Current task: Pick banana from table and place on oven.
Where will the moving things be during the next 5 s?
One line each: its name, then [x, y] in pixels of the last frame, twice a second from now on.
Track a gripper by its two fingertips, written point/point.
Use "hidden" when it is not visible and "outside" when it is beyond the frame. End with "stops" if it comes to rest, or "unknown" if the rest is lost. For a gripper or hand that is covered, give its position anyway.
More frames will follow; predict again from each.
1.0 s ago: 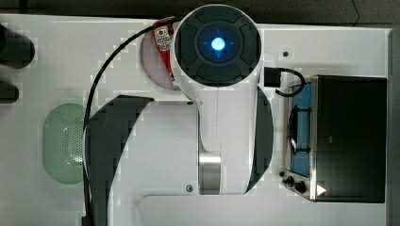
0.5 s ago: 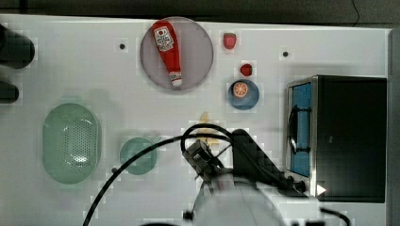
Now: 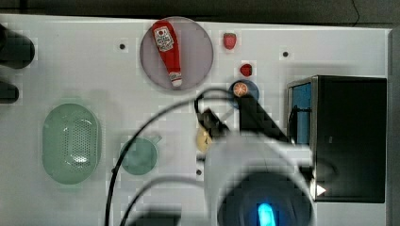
yellow peeled banana: [207, 134] [207, 134] [207, 134] [207, 134] hidden hidden hidden [222, 148] [277, 123] [335, 152] hidden
gripper: [242, 156]/[214, 122] [226, 145]/[207, 122] [223, 139]/[204, 119] [223, 142]/[207, 123] [214, 137]/[205, 127] [218, 137]/[211, 128] [229, 138]/[219, 125] [236, 137]/[223, 122] [291, 131]/[280, 119] [360, 158]/[348, 148] [393, 170]/[365, 147]

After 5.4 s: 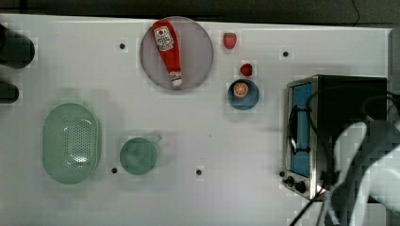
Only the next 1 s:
gripper: [385, 157]/[352, 135] [325, 147]/[292, 121] [240, 156]/[202, 118]

